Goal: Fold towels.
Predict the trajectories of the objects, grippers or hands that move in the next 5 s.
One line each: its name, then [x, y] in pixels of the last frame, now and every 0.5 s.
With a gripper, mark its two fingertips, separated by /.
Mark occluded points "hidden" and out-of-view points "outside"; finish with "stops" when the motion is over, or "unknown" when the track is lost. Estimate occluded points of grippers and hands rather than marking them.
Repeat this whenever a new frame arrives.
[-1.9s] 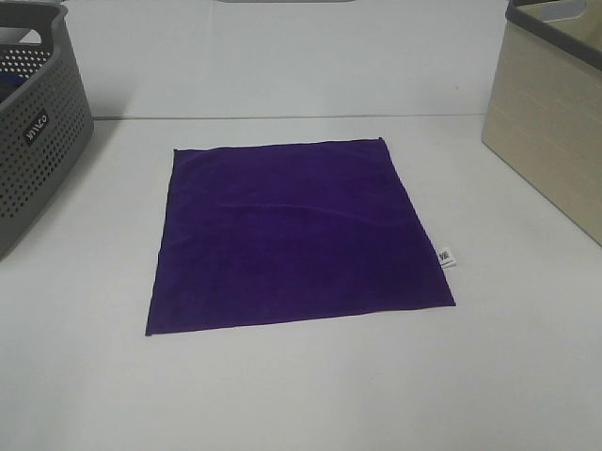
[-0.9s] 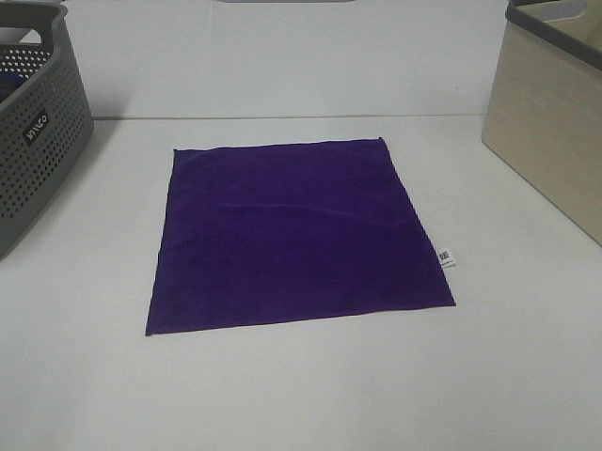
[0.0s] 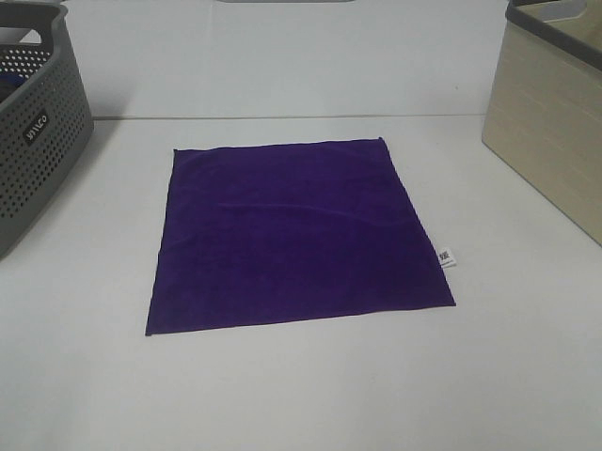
left gripper: outside outside outside outside outside [123, 313]/[198, 306] [125, 312]/[198, 303] [111, 307]/[186, 292] [109, 304]/[185, 291] [108, 303]/[185, 288] [107, 302]/[185, 286]
right gripper: outside outside outside outside outside [473, 231]/[531, 249] [457, 252]/[513, 274] [419, 262]/[472, 288] [421, 262]/[474, 286] [424, 258]/[478, 283] [427, 254]/[482, 280]

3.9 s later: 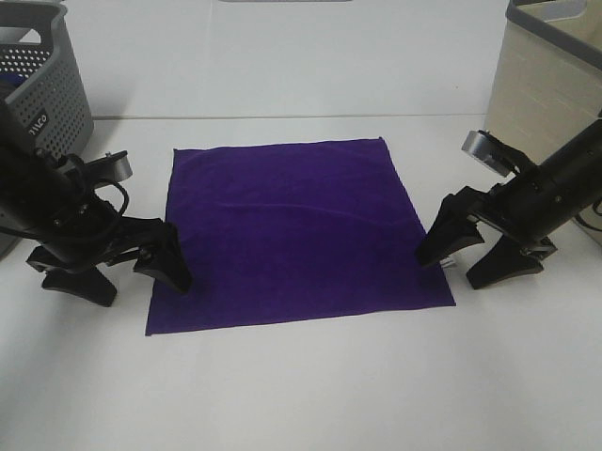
purple towel: [293, 235] [293, 235] [293, 235] [293, 235] [297, 234] [301, 233] [305, 234] [304, 225] [296, 197] [287, 169] [287, 170]
left gripper: [109, 304]/[185, 291] [108, 303]/[185, 289] [107, 302]/[185, 286] [115, 299]/[192, 283] [160, 291]/[232, 281] [205, 283]/[272, 278] [242, 285]/[279, 285] [246, 275]/[254, 276] [229, 218]/[236, 218] [230, 157]/[237, 157] [227, 155]/[240, 155]
right gripper: [420, 263]/[473, 287] [423, 259]/[478, 284] [426, 254]/[482, 281] [424, 253]/[479, 277] [399, 261]/[449, 274] [375, 269]/[419, 271] [369, 279]/[394, 275] [374, 264]/[382, 260] [365, 199]/[372, 195] [352, 138]/[359, 135] [359, 136]/[372, 133]

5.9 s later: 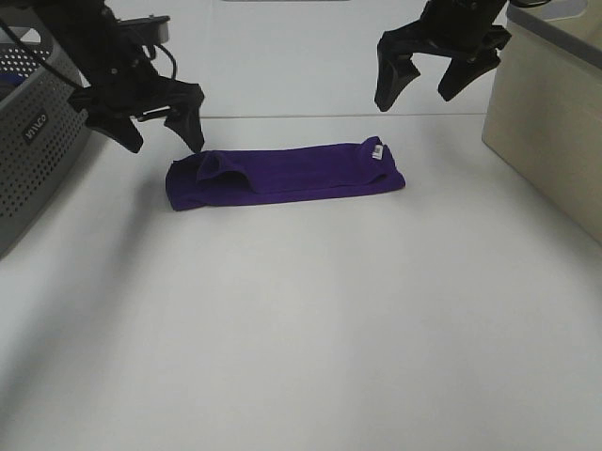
purple towel: [285, 175] [285, 175] [290, 175] [296, 172] [254, 160] [249, 157] [272, 167] [279, 173] stops
left gripper: [136, 151]/[198, 151] [143, 173]/[194, 157] [170, 188]/[216, 170] [204, 173]/[251, 164] [180, 133]/[201, 129] [211, 118]/[219, 117] [270, 137]/[293, 135] [298, 144]/[337, 137] [290, 114]/[331, 104] [275, 112]/[317, 107] [293, 155]/[336, 154]
right gripper: [383, 110]/[445, 100] [384, 86]/[451, 80] [384, 72]/[453, 69] [386, 65]/[457, 62] [400, 29]/[477, 28] [428, 7]/[514, 8] [457, 5]/[549, 7] outside outside [454, 36]/[533, 26] [435, 49]/[509, 43]

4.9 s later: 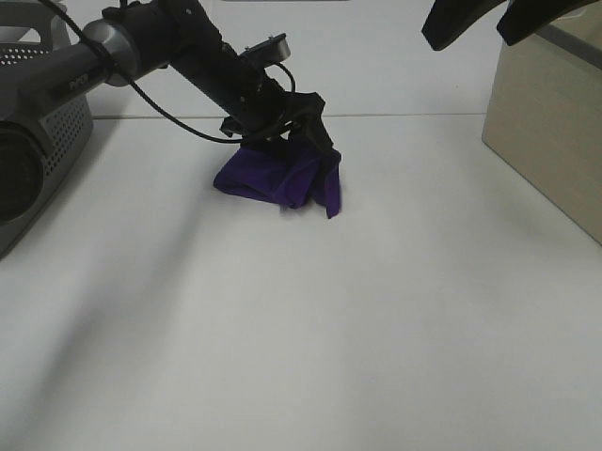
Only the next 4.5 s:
left gripper: [287, 153]/[330, 153] [330, 160]/[373, 152] [268, 118]/[316, 122] outside outside outside outside outside outside outside

